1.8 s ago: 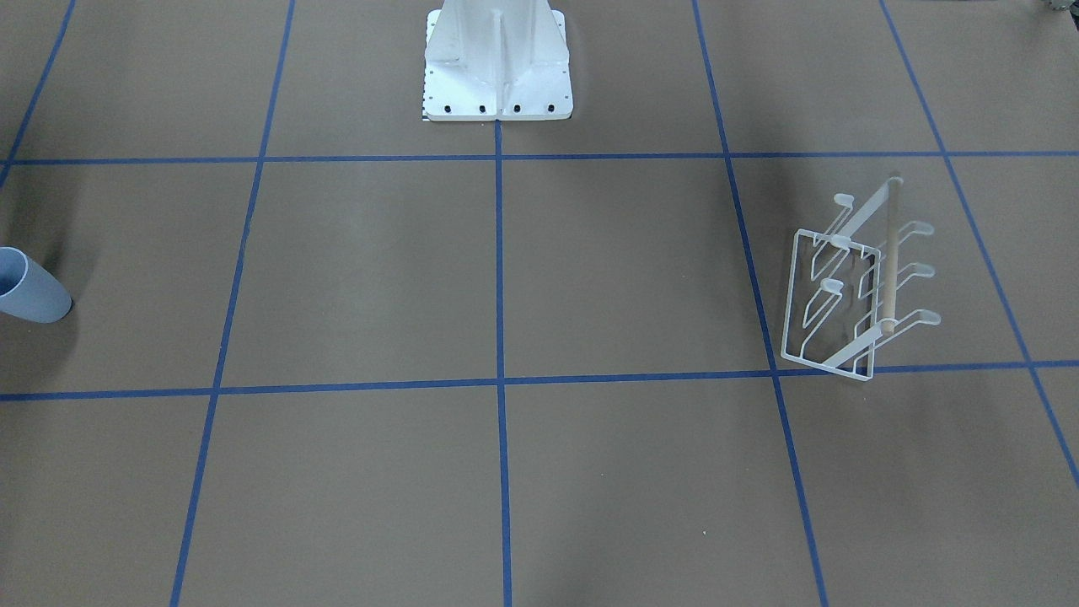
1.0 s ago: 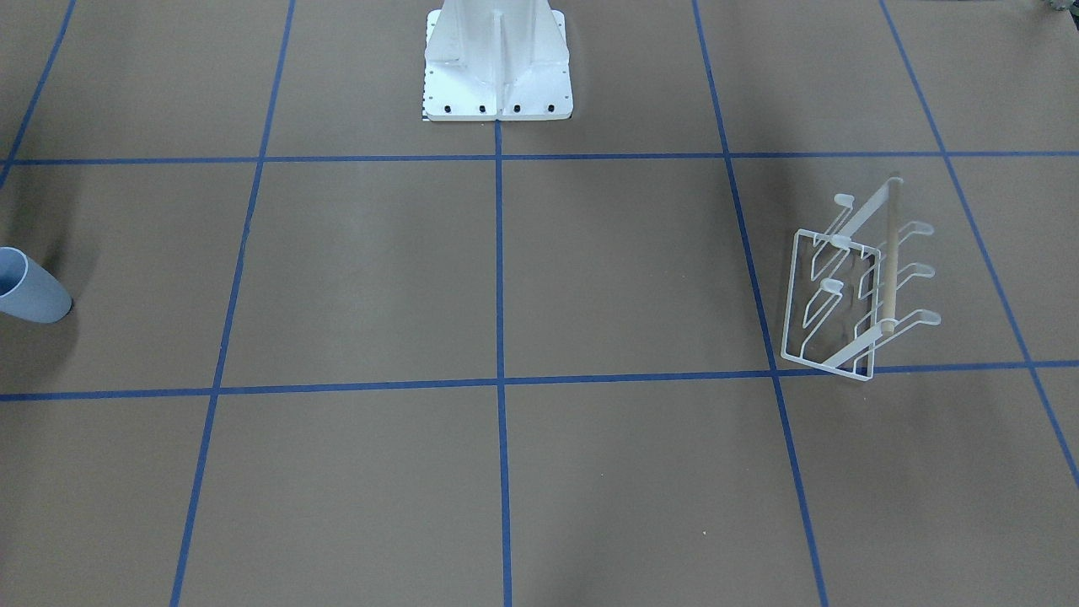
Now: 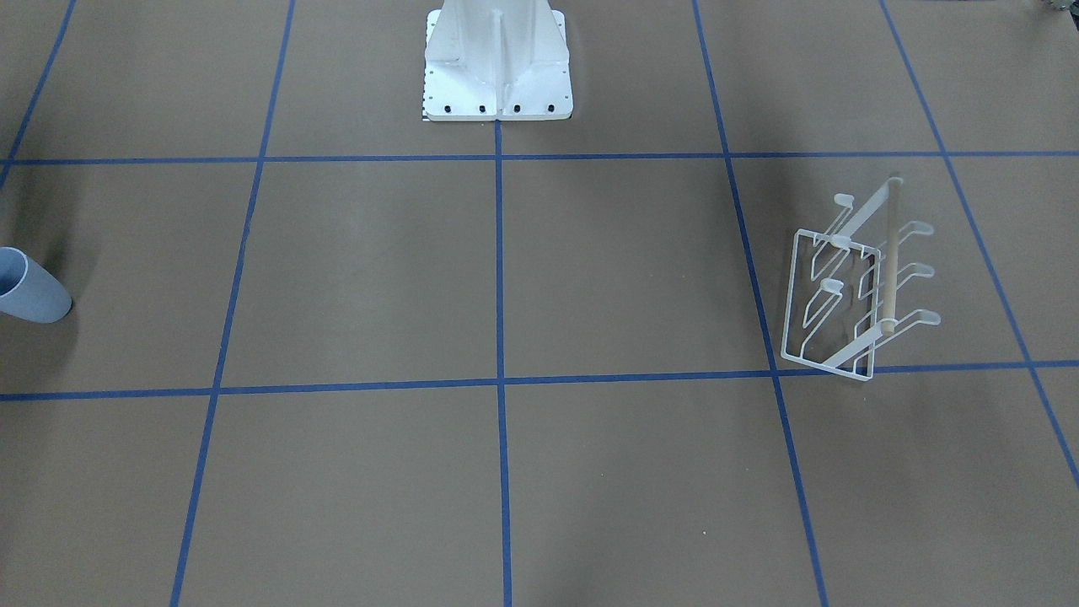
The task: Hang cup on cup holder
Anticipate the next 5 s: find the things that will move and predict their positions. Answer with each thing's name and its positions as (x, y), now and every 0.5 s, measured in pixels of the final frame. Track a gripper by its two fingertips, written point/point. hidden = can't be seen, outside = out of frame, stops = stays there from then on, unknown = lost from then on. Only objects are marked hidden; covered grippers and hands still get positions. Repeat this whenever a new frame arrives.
light blue cup: (30, 287) (30, 287) (30, 287) (30, 287) (30, 287) (30, 287) (30, 287) (30, 287) (31, 286) (35, 283) (50, 272)
robot's right gripper: outside outside outside outside outside outside outside (7, 267)/outside (8, 275)/outside outside (11, 279)/(8, 280)

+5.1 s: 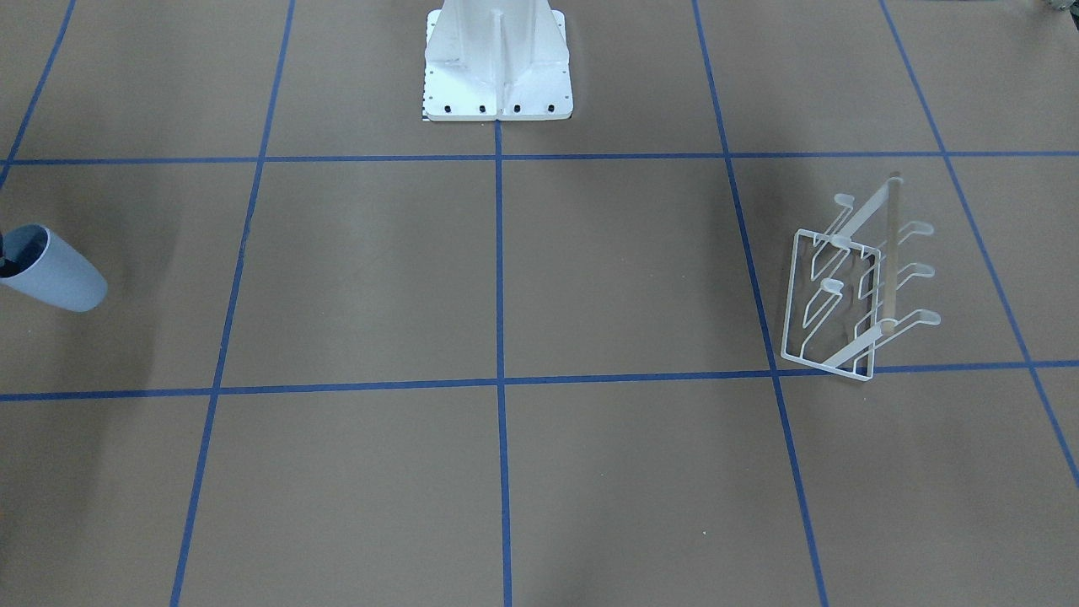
light blue cup: (52, 270) (93, 258) (136, 242) (194, 185) (252, 127) (299, 81) (340, 43) (361, 24) (373, 14) (381, 9) (388, 5)
robot's left gripper: outside outside outside/(1037, 264) (937, 272)/(906, 245) (714, 237)/(696, 204) (539, 172)/(523, 139) (484, 105)/(474, 66) (460, 64)/(453, 21) (444, 36)/outside (439, 17)/outside (439, 16)/outside
robot's right gripper: (15, 275)/(12, 277) (55, 267)/(52, 268) (113, 244)/(111, 245) (173, 194)/(172, 196) (236, 136)/(236, 138) (284, 92)/(284, 95) (332, 52)/(332, 55) (354, 34)/(355, 38) (363, 25)/(363, 28) (377, 8)/(378, 11) outside

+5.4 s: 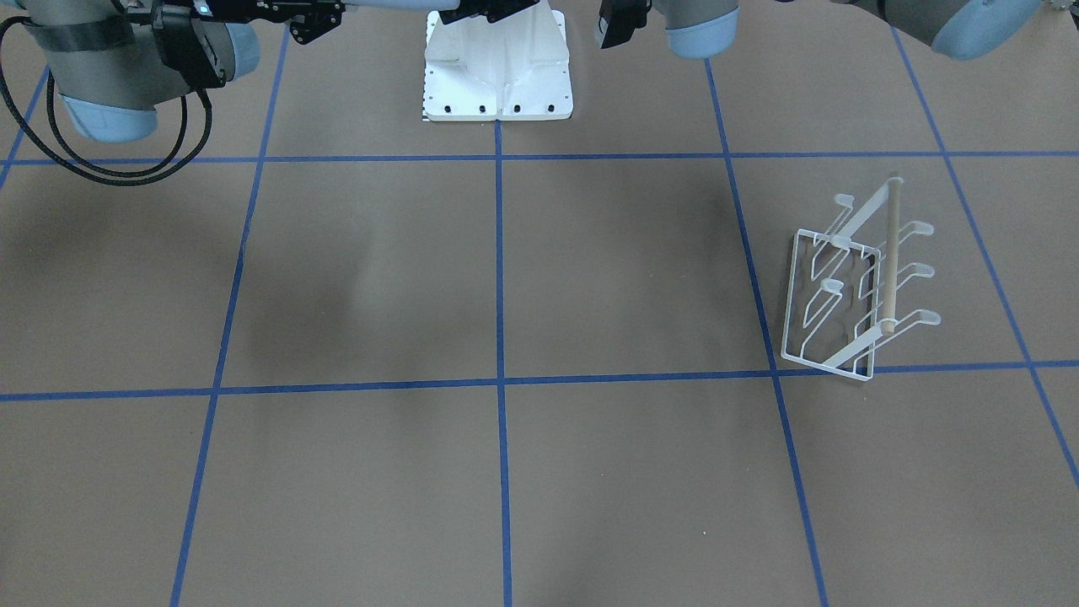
light blue cup: (393, 2) (394, 2) (394, 2) hidden hidden hidden hidden (514, 98) (597, 170) (690, 239) (774, 254)
robot's left gripper: (439, 16)/outside (443, 16)/outside (443, 15)/outside (440, 10)/outside outside outside outside (537, 95)/(525, 62) (636, 184)/(615, 164) (734, 243)/(703, 231) (825, 257)/(784, 250)
robot's right gripper: outside outside outside outside outside/(385, 7) outside/(374, 33) (329, 15)/(336, 79) (220, 129)/(221, 185) (63, 287)/(23, 337) outside outside

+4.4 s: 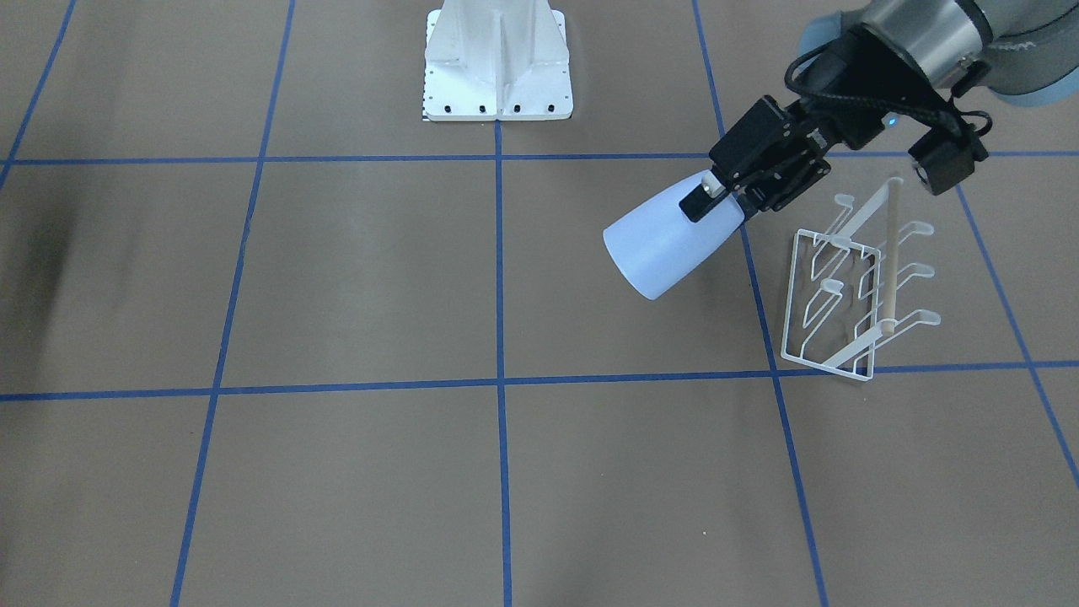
light blue cup: (673, 236) (757, 251) (835, 265) (845, 262) (855, 260) (865, 258) (858, 265) (852, 272) (843, 281) (832, 291) (821, 301)
robot's left gripper: (714, 232)/(685, 218) (809, 258)/(769, 251) (886, 249)/(839, 244) (931, 248)/(878, 248) (937, 245)/(880, 249) (908, 245)/(851, 249) (893, 250)/(838, 254) (892, 259)/(837, 263) (883, 267)/(829, 272) (881, 274)/(828, 278) (895, 272)/(825, 274)

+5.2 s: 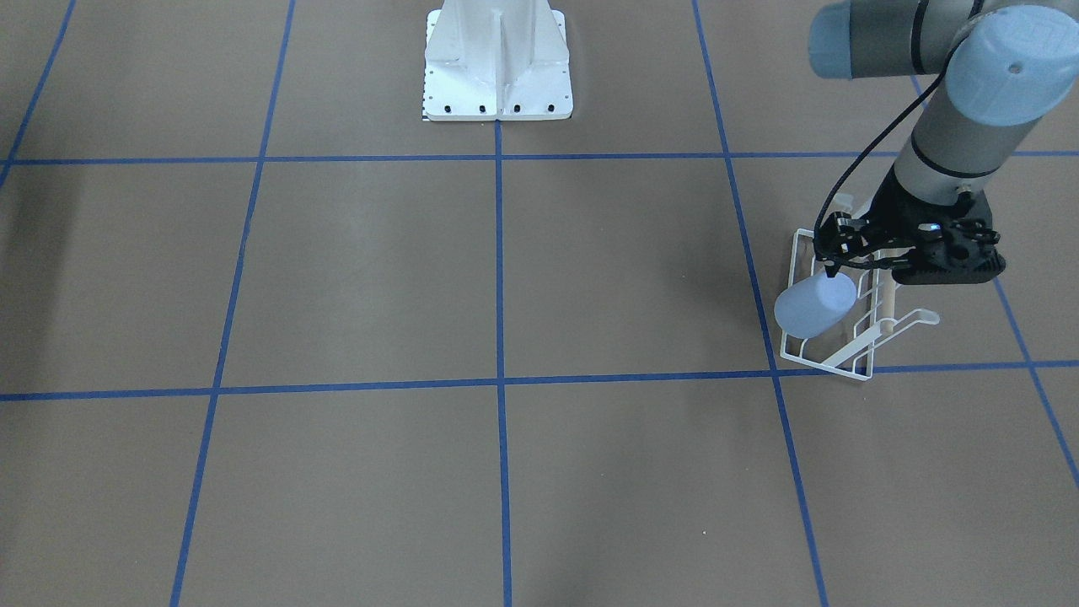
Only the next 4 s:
robot's left gripper: (910, 271)/(834, 272) (1046, 265)/(959, 266) outside/(1060, 235) outside outside outside stops

